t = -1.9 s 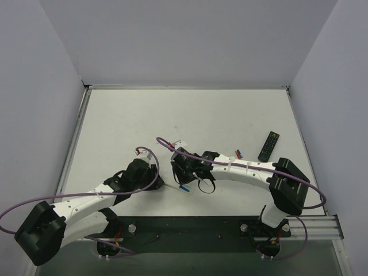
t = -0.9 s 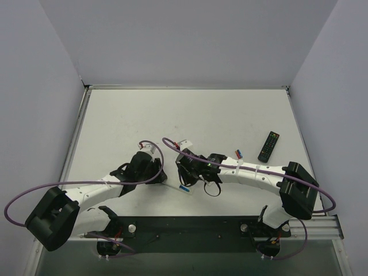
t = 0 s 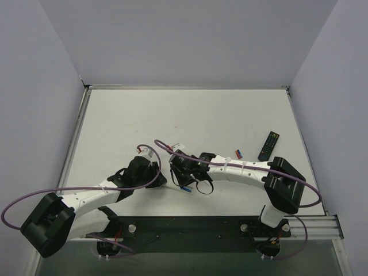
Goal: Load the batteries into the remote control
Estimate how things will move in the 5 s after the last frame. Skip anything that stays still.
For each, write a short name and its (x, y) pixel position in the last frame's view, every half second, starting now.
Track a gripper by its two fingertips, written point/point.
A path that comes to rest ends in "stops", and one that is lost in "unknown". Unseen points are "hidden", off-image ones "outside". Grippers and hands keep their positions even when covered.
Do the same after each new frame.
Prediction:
robot's right gripper: (180, 184)/(182, 183) (181, 187)/(182, 186) (182, 188)/(182, 187) (181, 188)/(181, 188) (182, 188)/(182, 188) (188, 192)/(188, 192) (187, 193)/(189, 191) (182, 188)/(184, 185) (181, 186)/(182, 185) (181, 189)/(182, 188) (181, 190)/(181, 189)

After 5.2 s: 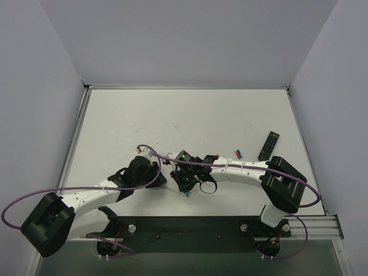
robot's left gripper: (161, 181)/(167, 180) (161, 181)/(167, 180) (161, 181)/(167, 180) (161, 181)/(167, 180) (161, 181)/(167, 180) (161, 181)/(166, 180) (161, 181)/(166, 180) (155, 180)/(160, 178) (140, 172)/(146, 168) (133, 167)/(141, 164) (134, 169)/(143, 166)
robot's right gripper: (181, 190)/(181, 190) (180, 193)/(180, 193) (180, 189)/(180, 189) (177, 191)/(177, 191) (180, 194)/(180, 193) (181, 196)/(181, 196) (180, 197)/(180, 197) (180, 197)/(180, 197) (178, 194)/(178, 193) (180, 196)/(181, 194) (183, 198)/(185, 194)

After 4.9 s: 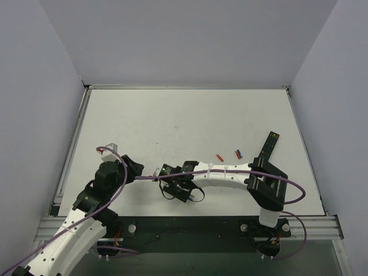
blue battery: (189, 198) (188, 197) (188, 197) (188, 197) (187, 187) (185, 184) (185, 184) hidden hidden hidden (185, 182)
robot's left gripper: (134, 169)/(143, 165) (140, 172)/(149, 169) (153, 179)/(163, 177) (155, 180)/(165, 178) (155, 181)/(164, 179) (157, 186)/(168, 186) (164, 193)/(175, 195) (167, 197)/(175, 199) stops
robot's right gripper: (183, 198)/(185, 195) (182, 196)/(185, 190) (197, 198)/(201, 194) (197, 205)/(202, 201) (197, 188)/(201, 185) (189, 180)/(198, 174) (183, 184)/(194, 175) (182, 187)/(192, 178) (183, 188)/(191, 180) (184, 186)/(190, 179) (188, 188)/(192, 183)

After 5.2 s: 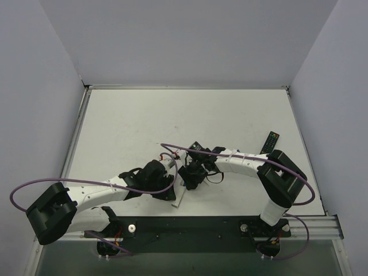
blue battery: (240, 154) hidden (240, 154) (240, 154) (240, 154) (240, 154) (240, 154) (241, 154) (242, 153) (214, 162) (187, 170)
robot's left gripper: (169, 197)/(176, 198) (168, 196)/(175, 198) (168, 196)/(175, 198) (168, 196)/(175, 197) (166, 195)/(174, 196) (154, 177)/(166, 178) (139, 162)/(152, 164) (137, 162)/(150, 164) (140, 165)/(153, 167) (155, 179)/(167, 182) (163, 191)/(173, 194)
robot's right gripper: (188, 189)/(192, 184) (186, 179)/(191, 174) (183, 184)/(188, 180) (185, 183)/(188, 180) (195, 161)/(202, 158) (235, 146)/(238, 147) (240, 149)/(242, 149) (239, 151)/(241, 151) (241, 150)/(241, 150) (211, 148)/(211, 148) (186, 165)/(187, 165)

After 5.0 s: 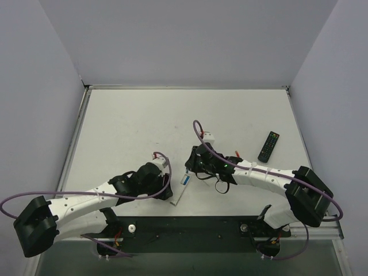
blue battery: (187, 170) (185, 175) (188, 179) stops
robot's left gripper: (163, 191)/(173, 194) (166, 193)/(174, 195) (169, 193)/(177, 195) (169, 193)/(177, 195) (169, 193)/(177, 195) (168, 193)/(176, 195) (168, 193)/(176, 196) (168, 193)/(176, 195) (168, 192)/(176, 195) (171, 189)/(182, 194) (172, 194)/(182, 199)
robot's right gripper: (187, 165)/(187, 165) (184, 170)/(184, 170) (186, 172)/(187, 172) (190, 172)/(190, 172) (189, 173)/(189, 173) (188, 174)/(190, 173) (191, 175)/(191, 175) (192, 176)/(192, 176) (192, 177)/(192, 177) (197, 165)/(202, 162) (193, 173)/(195, 172)

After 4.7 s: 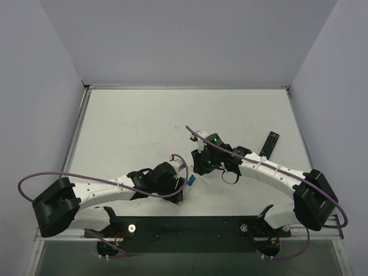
robot's left gripper: (172, 194)/(183, 199) (173, 194)/(182, 198) (173, 195)/(182, 199) (173, 195)/(182, 199) (174, 195)/(182, 198) (175, 196)/(182, 199) (174, 194)/(180, 196) (173, 192)/(180, 194) (171, 181)/(183, 190) (177, 182)/(186, 197) (179, 186)/(185, 197)
robot's right gripper: (195, 170)/(198, 169) (192, 172)/(193, 171) (191, 172)/(192, 172) (192, 174)/(192, 174) (192, 175)/(192, 175) (189, 175)/(189, 175) (200, 178)/(200, 178) (200, 177)/(201, 176) (203, 176)/(208, 176) (202, 175)/(207, 175) (203, 178)/(204, 178)

